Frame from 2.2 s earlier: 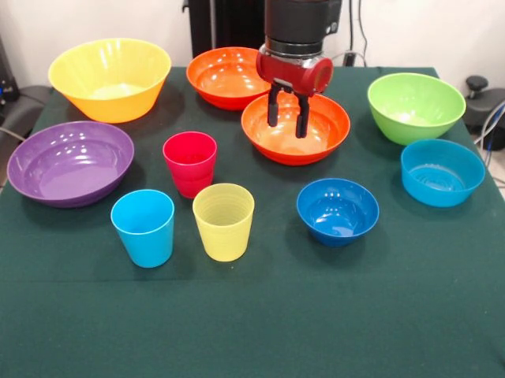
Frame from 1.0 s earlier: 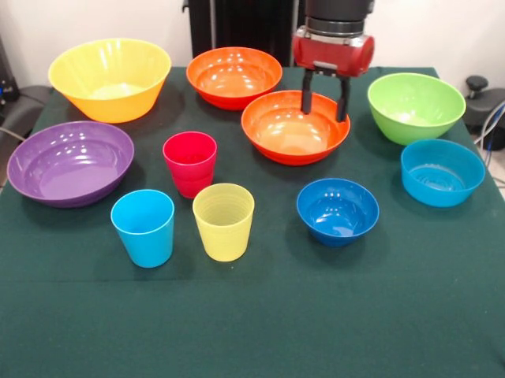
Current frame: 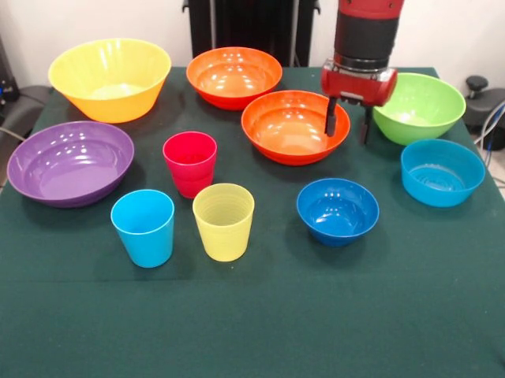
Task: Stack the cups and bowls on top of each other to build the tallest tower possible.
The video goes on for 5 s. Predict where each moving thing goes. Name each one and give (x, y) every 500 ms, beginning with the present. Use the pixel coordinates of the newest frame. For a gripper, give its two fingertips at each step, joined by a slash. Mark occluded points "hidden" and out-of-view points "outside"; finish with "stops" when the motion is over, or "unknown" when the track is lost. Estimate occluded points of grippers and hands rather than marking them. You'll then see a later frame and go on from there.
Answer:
dark blue bowl: (338, 212) (338, 212) (338, 212) (338, 212) (338, 212) (338, 212) (338, 212) (337, 212) (336, 214) (313, 239) (311, 241)
gripper: (360, 143)/(335, 136) (356, 153)/(331, 146) (357, 152)/(331, 144) (379, 158)/(351, 150) (393, 175)/(364, 167) (380, 193)/(353, 185) (376, 199)/(350, 191) (375, 199)/(349, 191) (369, 215)/(342, 206) (341, 243)/(314, 232) (343, 245)/(315, 235)

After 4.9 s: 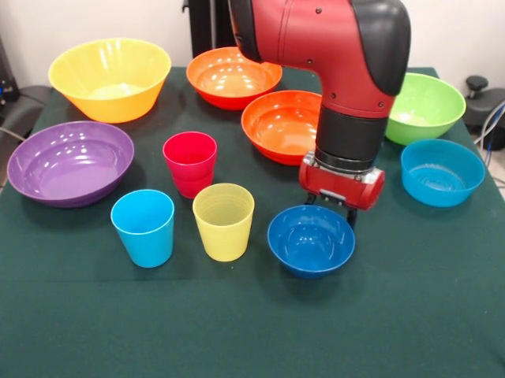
light blue bowl: (442, 172) (442, 172) (442, 172) (442, 172) (442, 172) (442, 172) (442, 172) (442, 172) (437, 171) (425, 169) (438, 179)
gripper: (340, 245)/(313, 235) (368, 239)/(340, 230) (409, 224)/(378, 215) (429, 202)/(396, 193) (431, 170)/(398, 162) (428, 151)/(396, 144) (427, 158)/(396, 150) (416, 164)/(388, 157) (404, 170)/(378, 162) (399, 174)/(374, 167) (403, 178)/(377, 170)

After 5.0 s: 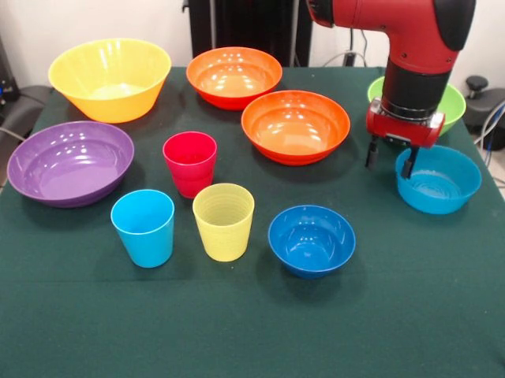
light blue bowl: (438, 179) (438, 179) (451, 186) (461, 192) (457, 197) (445, 206) (432, 207) (442, 201) (416, 202) (373, 208) (352, 213)
gripper: (403, 178)/(377, 170) (411, 183)/(384, 175) (418, 191)/(401, 186) (421, 190)/(420, 190) (420, 193)/(420, 193) (399, 198)/(399, 198) (382, 198)/(382, 198) (394, 192)/(394, 192) (371, 193)/(371, 193) (324, 201)/(324, 201) (309, 205)/(309, 205)

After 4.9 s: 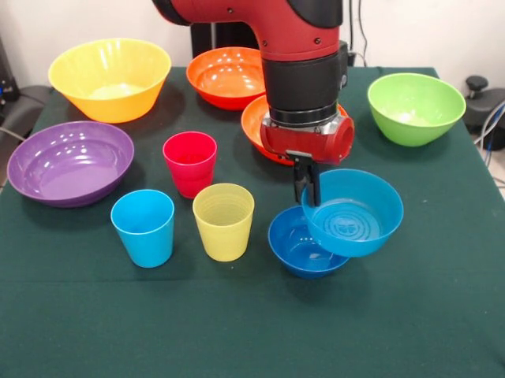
light blue bowl: (352, 213) (352, 214) (351, 215) (348, 216) (337, 220) (328, 222) (326, 222) (327, 222) (326, 224) stops
gripper: (310, 204)/(310, 204) (310, 207)/(310, 207) (312, 207)/(312, 207) (309, 209)/(309, 209) (298, 212)/(298, 212) (290, 212)/(290, 212) (289, 212)/(289, 212) (288, 213)/(288, 213) (287, 215)/(287, 215) stops

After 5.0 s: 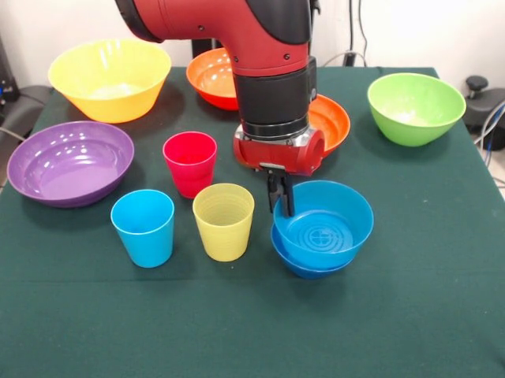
dark blue bowl: (314, 243) (311, 243) (301, 238) (297, 236) (302, 236) (307, 237) stops
light blue bowl: (323, 224) (318, 225) (303, 222) (300, 221) (306, 222) (309, 223) stops
gripper: (283, 215)/(283, 215) (280, 216)/(280, 216) (262, 215)/(262, 215) (258, 214)/(258, 214) (265, 215)/(265, 215) (270, 216)/(270, 216) (272, 217)/(272, 217) (272, 217)/(272, 217) (273, 217)/(272, 217) (290, 221)/(262, 216) (291, 221)/(264, 216)

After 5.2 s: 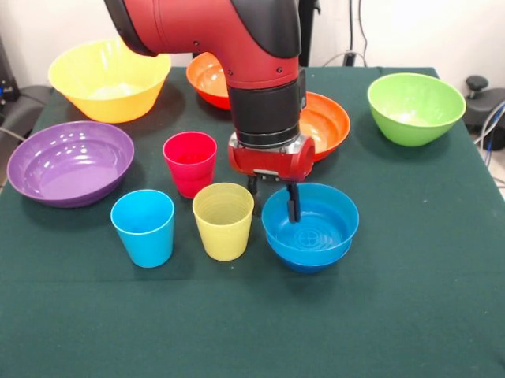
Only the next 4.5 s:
gripper: (290, 221)/(263, 216) (286, 214)/(257, 209) (291, 194)/(260, 190) (309, 173)/(277, 169) (303, 174)/(271, 170) (293, 177)/(260, 172) (287, 175)/(255, 170) (273, 175)/(241, 169) (258, 172)/(227, 166) (233, 170)/(203, 164)

